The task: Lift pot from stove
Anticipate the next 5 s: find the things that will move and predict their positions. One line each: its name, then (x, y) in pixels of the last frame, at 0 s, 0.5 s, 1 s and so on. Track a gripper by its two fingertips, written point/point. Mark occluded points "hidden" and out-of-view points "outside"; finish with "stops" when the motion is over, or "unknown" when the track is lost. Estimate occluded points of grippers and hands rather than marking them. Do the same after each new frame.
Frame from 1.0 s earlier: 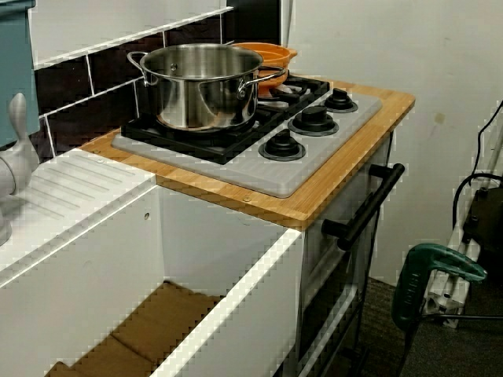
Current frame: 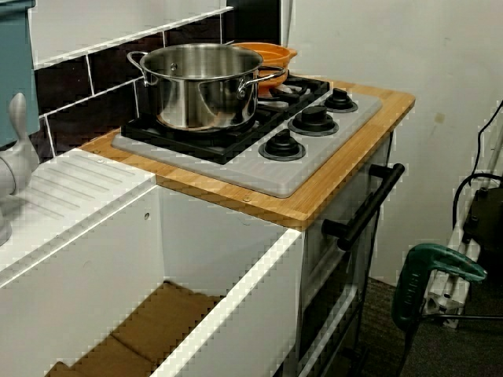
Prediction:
black robot gripper: outside outside outside (310, 15)/(297, 7) (293, 37)/(279, 29) (278, 56)/(264, 47) (269, 62)/(257, 54) (260, 67)/(251, 61) outside outside outside

